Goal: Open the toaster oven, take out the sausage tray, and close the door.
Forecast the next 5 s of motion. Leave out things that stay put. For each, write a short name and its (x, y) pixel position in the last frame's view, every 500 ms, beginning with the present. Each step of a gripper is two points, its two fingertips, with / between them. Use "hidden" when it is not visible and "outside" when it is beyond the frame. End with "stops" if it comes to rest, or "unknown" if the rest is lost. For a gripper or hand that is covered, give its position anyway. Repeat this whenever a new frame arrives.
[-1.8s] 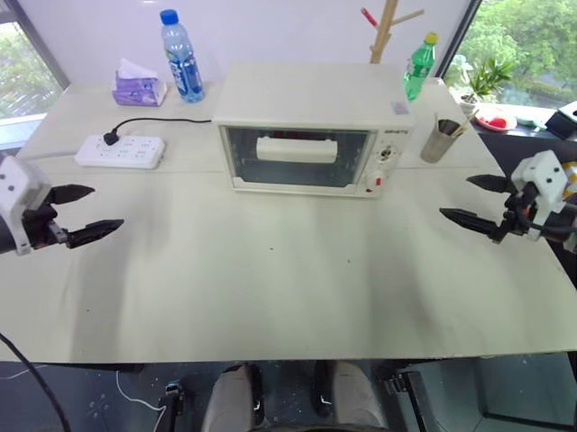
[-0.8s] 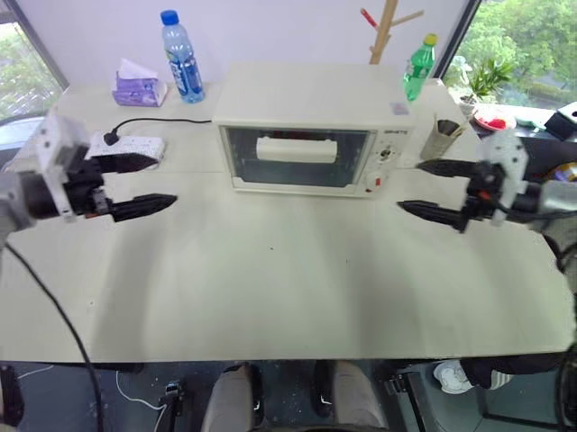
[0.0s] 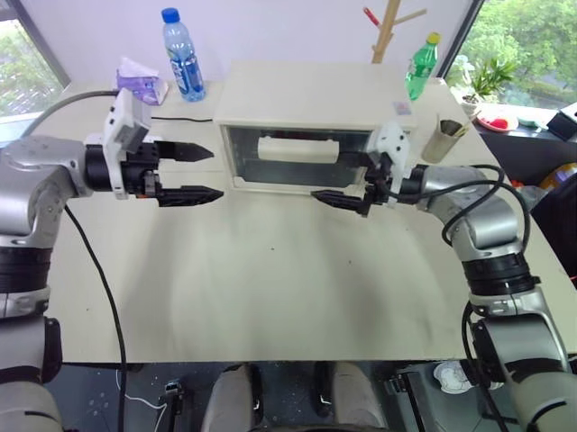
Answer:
glass toaster oven door with white handle: (298, 159) (295, 172) (294, 183) (298, 190) (299, 202) (298, 216) (294, 222) stops
left gripper: (215, 156)/(225, 193) (222, 135)/(234, 170) (237, 146)/(241, 157) (246, 163)/(248, 169) (248, 183)/(251, 192) (250, 204)/(252, 217) (243, 203)/(251, 226) (239, 176)/(250, 203) (239, 160)/(251, 190) (238, 156)/(250, 185) (237, 153)/(249, 179)
right gripper: (328, 158)/(310, 193) (321, 180)/(301, 218) (319, 196)/(298, 233) (329, 200)/(310, 237) (355, 195)/(336, 232) (385, 188)/(364, 225) (388, 175)/(369, 211) (346, 155)/(337, 182) (317, 143)/(315, 163) (313, 148)/(311, 163) (308, 154)/(308, 163)

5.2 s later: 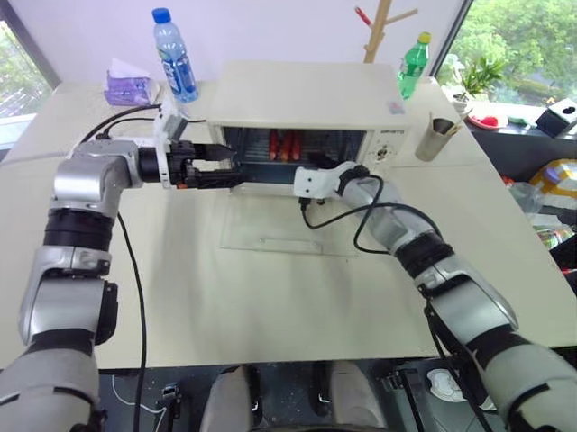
metal baking tray: (290, 146) (289, 162) (295, 178) (298, 197) (294, 198) (280, 212) (277, 215) (270, 213) (228, 220) (179, 228) (130, 236)
red sausage: (273, 144) (271, 160) (276, 177) (274, 200) (270, 202) (258, 215) (256, 219) (253, 220) (216, 229) (172, 240) (127, 252)
red sausage: (286, 146) (285, 162) (291, 180) (292, 201) (289, 202) (279, 214) (275, 217) (275, 226) (235, 229) (191, 235) (147, 241)
red sausage: (297, 145) (297, 161) (303, 178) (304, 195) (302, 195) (290, 206) (288, 208) (284, 216) (243, 216) (195, 221) (146, 227)
left gripper: (237, 152)/(249, 177) (237, 152)/(249, 177) (221, 165)/(228, 188) (200, 204)/(207, 222) (212, 208)/(217, 213) (245, 219)/(235, 226) (246, 228)/(239, 231) (243, 229)/(237, 232) (210, 240)/(206, 246) (168, 253)/(165, 259) (126, 265)/(125, 272)
right gripper: (307, 156)/(307, 163) (305, 174)/(306, 181) (312, 193)/(314, 201) (316, 210)/(318, 216) (315, 209)/(316, 215) (305, 219)/(307, 224) (302, 222)/(306, 228) (312, 212)/(313, 243) (356, 209)/(349, 245) (360, 214)/(351, 247) (364, 219)/(352, 249)

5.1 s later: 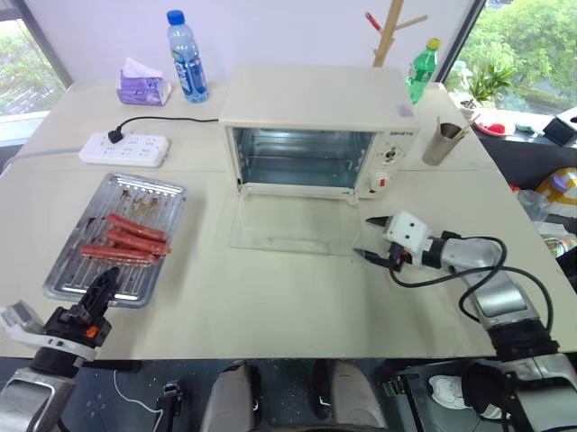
glass toaster oven door with white handle: (297, 222) (304, 167) (301, 188) (303, 169) (305, 159) (306, 160) (311, 158) (320, 159) stops
metal baking tray: (120, 238) (129, 234) (156, 249) (152, 247) (154, 249) (167, 249) (231, 256) (264, 251) (286, 248) (296, 255) (295, 264)
red sausage: (118, 255) (126, 249) (152, 260) (148, 258) (150, 260) (162, 259) (216, 260) (247, 254) (267, 251) (275, 257) (274, 266)
red sausage: (138, 242) (147, 239) (173, 254) (171, 252) (172, 254) (185, 254) (237, 265) (271, 263) (298, 264) (311, 272) (310, 279)
red sausage: (136, 228) (148, 224) (179, 240) (175, 237) (177, 239) (189, 239) (247, 251) (282, 250) (308, 249) (320, 257) (319, 265)
left gripper: (118, 267)/(117, 274) (125, 262)/(123, 269) (147, 273)/(144, 279) (144, 272)/(141, 278) (146, 274)/(143, 280) (156, 272)/(152, 278) (207, 268)/(201, 273) (238, 260)/(231, 263) (257, 255)/(250, 257) (266, 260)/(259, 262) (265, 265)/(256, 268)
right gripper: (365, 220)/(352, 249) (373, 169)/(353, 197) (369, 189)/(353, 220) (369, 169)/(349, 198) (373, 176)/(355, 205) (344, 206)/(334, 239) (368, 220)/(356, 252) (382, 229)/(367, 261) (391, 234)/(374, 266) (397, 238)/(377, 269) (396, 237)/(376, 269)

